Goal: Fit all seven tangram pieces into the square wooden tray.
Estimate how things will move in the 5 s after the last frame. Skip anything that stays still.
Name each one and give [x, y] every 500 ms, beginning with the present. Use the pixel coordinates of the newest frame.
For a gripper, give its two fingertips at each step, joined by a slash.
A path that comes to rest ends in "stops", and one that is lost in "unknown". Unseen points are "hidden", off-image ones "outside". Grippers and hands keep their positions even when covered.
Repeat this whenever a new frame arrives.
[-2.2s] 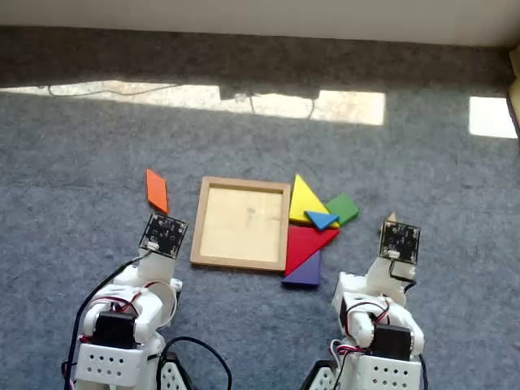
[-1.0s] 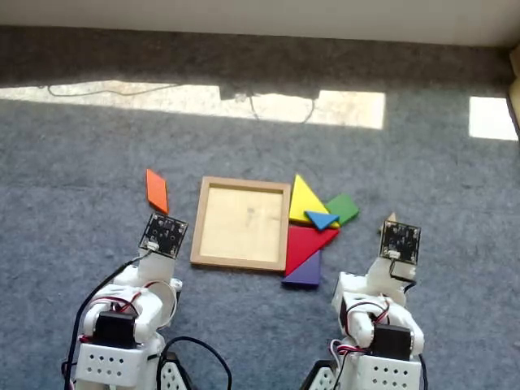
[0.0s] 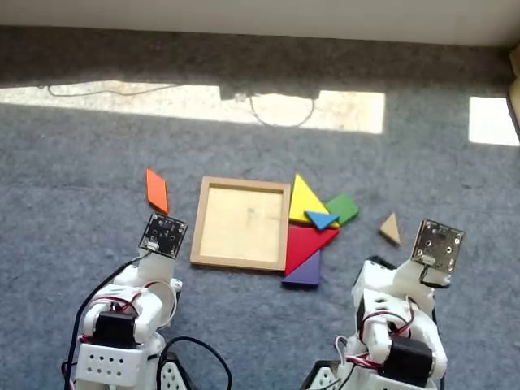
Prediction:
yellow large triangle: [308, 205] [308, 205] [308, 205] [308, 205] [308, 206] [319, 209] [336, 215] [338, 218] [339, 218] [343, 218] [347, 220]
blue small triangle: [322, 219] [322, 219] [322, 219] [322, 219] [322, 219] [326, 221] [331, 223] hidden [334, 227] [339, 229] [342, 234]
green square: [341, 209] [341, 209] [341, 209] hidden hidden [349, 212] [360, 214] hidden hidden hidden hidden
red large triangle: [305, 245] [305, 245] [305, 245] [305, 245] [305, 245] [304, 245] [304, 245] [304, 245] [304, 246] [306, 249] [306, 255]
right gripper: [385, 284]/[391, 286] [390, 257]/[396, 258] [369, 237]/[375, 237] [326, 218]/[336, 216] [303, 207]/[324, 202] [302, 211]/[333, 202] [311, 220]/[347, 205] [306, 224]/[347, 204] [308, 229]/[351, 207] [318, 234]/[356, 213] [322, 240]/[359, 217]

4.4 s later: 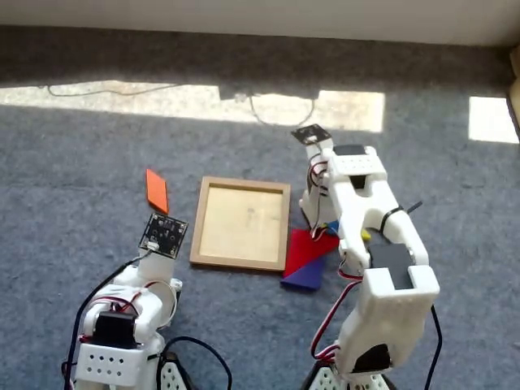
yellow large triangle: [342, 218] [346, 220] [350, 222] [354, 223] hidden hidden [305, 184] [312, 189] [318, 191] [319, 189] [317, 186]
blue small triangle: [338, 227] [341, 233] [345, 239] [348, 243] [347, 243] [322, 257] [282, 282] [266, 292] stops
red large triangle: [305, 248] [306, 254] [307, 260] [307, 263] stops
purple medium triangle: [307, 276] [306, 281] [306, 286] [305, 288] stops
right gripper: [317, 233]/[355, 212] [321, 239]/[358, 216] [326, 245]/[362, 221] [330, 250]/[363, 225] [329, 250]/[357, 228] [316, 234]/[338, 214] [293, 208]/[313, 188] [296, 191]/[314, 178] [302, 185]/[327, 178] [299, 180]/[329, 175] [296, 174]/[327, 169]

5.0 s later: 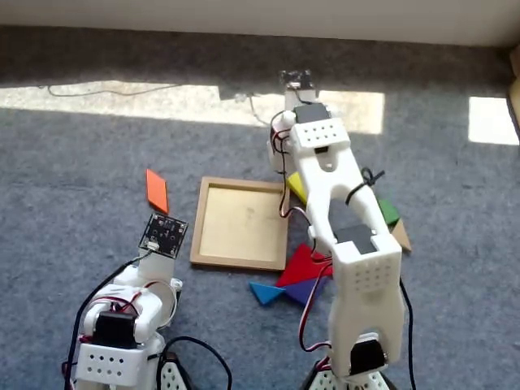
yellow large triangle: [317, 186] [316, 196] [315, 206] [316, 209] [317, 211] [317, 212] hidden hidden [315, 211] [317, 212] [322, 215]
right gripper: [296, 174]/[327, 169] [295, 191]/[331, 183] [295, 208]/[335, 197] [298, 211]/[337, 198] [301, 215]/[339, 200] [303, 221]/[341, 205] [298, 227]/[336, 210] [289, 227]/[327, 210] [290, 228]/[328, 212] [295, 230]/[330, 213] [300, 234]/[334, 214]

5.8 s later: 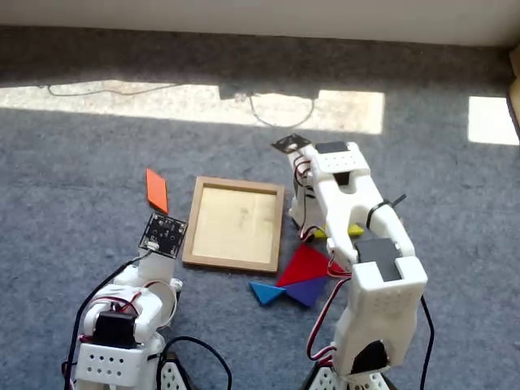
yellow large triangle: [329, 219] [332, 220] [336, 227] [333, 231] [333, 231] [338, 232] [342, 233] [339, 230] [336, 228] stops
right gripper: [308, 239]/[340, 216] [314, 241]/[342, 218] [317, 244]/[345, 219] [311, 228]/[340, 206] [309, 248]/[341, 223] [314, 242]/[345, 219] [319, 236]/[349, 216] [318, 224]/[349, 214] [317, 221]/[344, 214] [316, 219]/[340, 215] [317, 218]/[339, 216]

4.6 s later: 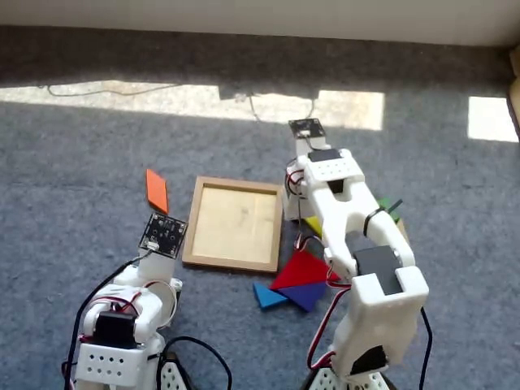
yellow large triangle: [333, 227] [333, 226] [330, 222] [320, 214] hidden hidden [236, 202] stops
right gripper: [316, 219]/[340, 215] [317, 217]/[339, 216] [315, 215]/[336, 211] [287, 214]/[303, 202] [257, 218]/[266, 201] [246, 215]/[251, 197] [246, 217]/[260, 194] [285, 226]/[311, 214] [318, 240]/[349, 238] [359, 219]/[389, 223] [355, 230]/[388, 231]

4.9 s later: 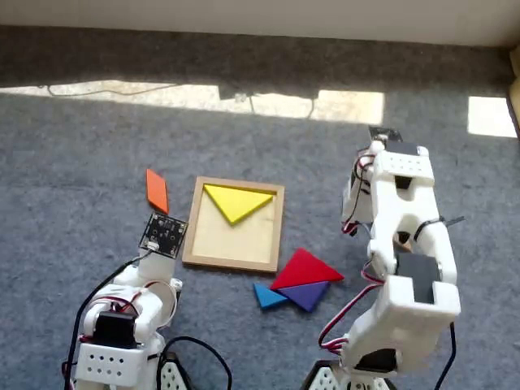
green square: hidden [382, 214] hidden hidden [374, 197] [374, 200] [360, 191] [287, 198] hidden hidden [219, 227]
right gripper: [353, 234]/[386, 236] [362, 215]/[396, 214] [357, 230]/[401, 223] [356, 212]/[400, 205] [355, 194]/[399, 188] [347, 209]/[389, 197] [339, 195]/[375, 185] [272, 202]/[303, 192] [218, 223]/[246, 210] [207, 232]/[236, 216] [206, 232]/[241, 214]

